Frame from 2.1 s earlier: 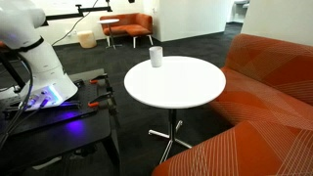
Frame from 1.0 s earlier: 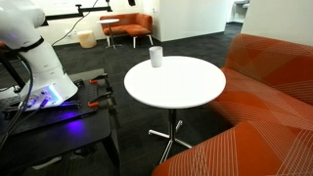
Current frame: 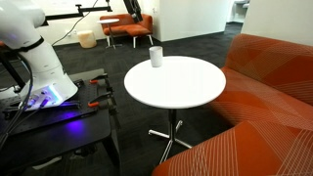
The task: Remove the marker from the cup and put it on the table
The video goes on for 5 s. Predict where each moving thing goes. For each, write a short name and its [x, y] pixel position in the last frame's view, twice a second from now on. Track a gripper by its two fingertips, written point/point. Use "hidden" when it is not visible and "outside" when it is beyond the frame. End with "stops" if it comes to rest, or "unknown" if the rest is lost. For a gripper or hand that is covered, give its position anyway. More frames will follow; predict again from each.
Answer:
gripper: [138, 22]/[142, 20] [138, 27]/[141, 26] [139, 27]/[142, 25] [139, 29]/[141, 25] [138, 33]/[140, 30] [143, 37]/[145, 33] [149, 43]/[149, 39] [151, 46]/[152, 41] [154, 45]/[154, 41] [155, 46]/[155, 42] [155, 47]/[155, 45]

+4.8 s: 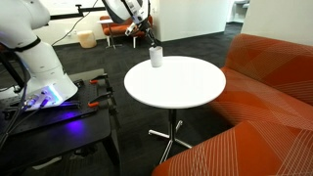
orange marker: hidden hidden hidden hidden hidden [157, 56] [157, 56] [157, 55] [156, 53] [155, 47] [155, 42]
gripper: [155, 47]/[156, 44] [155, 49]/[155, 46] [156, 50]/[156, 47] [157, 51]/[157, 49] [158, 51]/[158, 49] [159, 51]/[159, 50] [160, 51]/[160, 50] [159, 51]/[159, 50] [157, 47]/[157, 47] [156, 43]/[156, 42] [155, 36]/[155, 35]

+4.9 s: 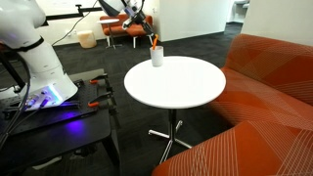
orange marker: [155, 44] [156, 37] [158, 35] [160, 38] [162, 42] [162, 46] [161, 51] [159, 57] [158, 62] [160, 67] [161, 72]
gripper: [155, 38]/[155, 37] [155, 30]/[155, 29] [158, 27]/[158, 26] [162, 30]/[162, 29] [164, 35]/[165, 34] [165, 40]/[166, 39] [164, 46]/[165, 45] [163, 54]/[164, 53] [161, 58]/[164, 55] [160, 57]/[165, 52] [159, 56]/[164, 52]

